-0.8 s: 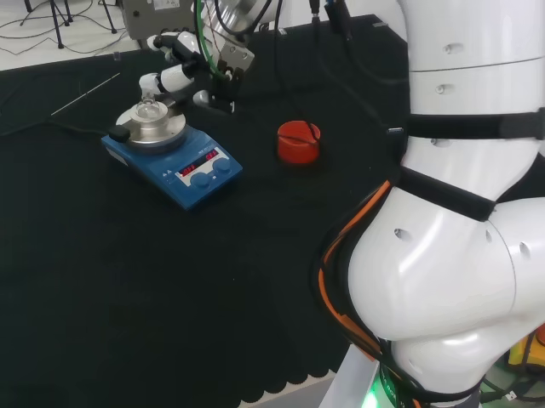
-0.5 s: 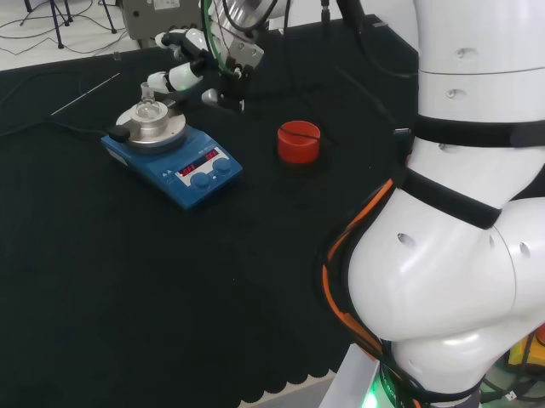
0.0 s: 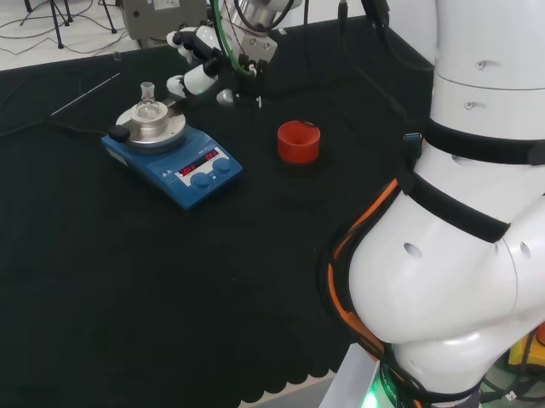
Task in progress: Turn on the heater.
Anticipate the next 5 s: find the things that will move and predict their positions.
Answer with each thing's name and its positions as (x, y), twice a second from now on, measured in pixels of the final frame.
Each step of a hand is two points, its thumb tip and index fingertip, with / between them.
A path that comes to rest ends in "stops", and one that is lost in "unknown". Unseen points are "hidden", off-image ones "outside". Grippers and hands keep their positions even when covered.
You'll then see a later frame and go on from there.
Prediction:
white five-fingered robot hand: (175, 92)/(171, 42) (195, 102)/(181, 57) (212, 114)/(190, 74) (222, 128)/(195, 96) (227, 140)/(195, 116) (228, 149)/(197, 130) (230, 155)/(199, 142) (232, 161)/(200, 152) (231, 169)/(201, 161) (229, 173)/(199, 166) (228, 176)/(198, 168)

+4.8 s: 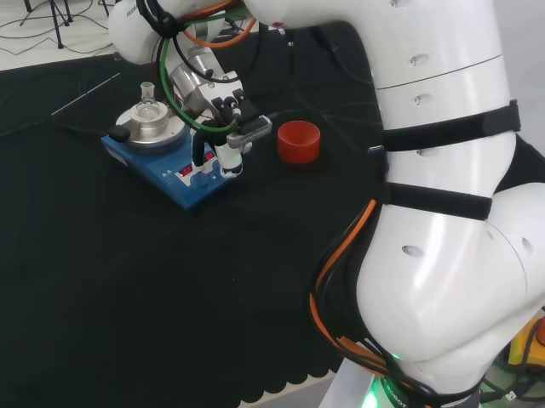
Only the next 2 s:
white five-fingered robot hand: (228, 176)/(198, 168) (228, 175)/(198, 168) (227, 174)/(197, 168) (227, 173)/(196, 167) (226, 158)/(192, 151)

